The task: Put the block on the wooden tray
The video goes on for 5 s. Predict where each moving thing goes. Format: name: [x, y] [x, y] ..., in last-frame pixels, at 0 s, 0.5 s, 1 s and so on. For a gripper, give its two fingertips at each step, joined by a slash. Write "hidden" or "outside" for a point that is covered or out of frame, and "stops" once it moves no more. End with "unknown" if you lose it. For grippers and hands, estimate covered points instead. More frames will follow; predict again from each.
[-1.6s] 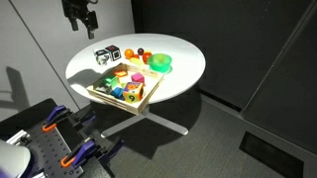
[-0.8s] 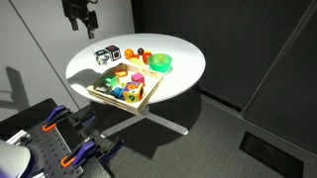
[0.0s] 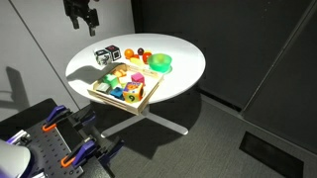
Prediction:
gripper: [92, 36]/[77, 30] [96, 34]/[82, 30] [99, 35]/[86, 34] [101, 41]/[88, 40] [103, 46]/[91, 46] [103, 49]/[91, 49] [105, 51]/[94, 50] [105, 51]/[94, 51] [104, 53]/[93, 52] [102, 53]/[92, 53] [102, 55]/[93, 54]

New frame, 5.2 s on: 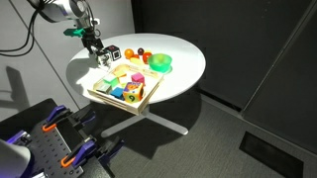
gripper: [101, 55]/[93, 54] [100, 56]/[92, 54] [100, 57]/[93, 55] [103, 57]/[96, 56] [103, 58]/[96, 56] [102, 57]/[95, 55] [103, 56]/[96, 54] [105, 58]/[97, 56] [104, 58]/[100, 57] [102, 57]/[100, 57] [99, 52]/[97, 52]

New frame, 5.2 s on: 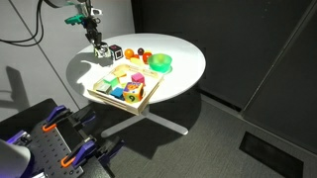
white patterned soft block: [102, 50] [104, 49] [106, 51] [108, 57] [115, 65] [123, 67] stops
gripper: [99, 50]/[97, 50] [101, 48]/[99, 48] [102, 50]/[101, 49] [104, 57]/[102, 56] [109, 64]/[108, 63] [120, 66]/[120, 65] [123, 66]/[120, 62] [121, 63]/[117, 59] [116, 60]/[111, 55] [105, 58]/[100, 53] [96, 53]/[92, 48]

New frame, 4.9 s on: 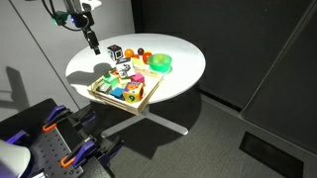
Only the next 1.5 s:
gripper: [98, 54]/[94, 49] [89, 49]/[84, 45] [87, 41]/[80, 39] [85, 33]/[76, 31]

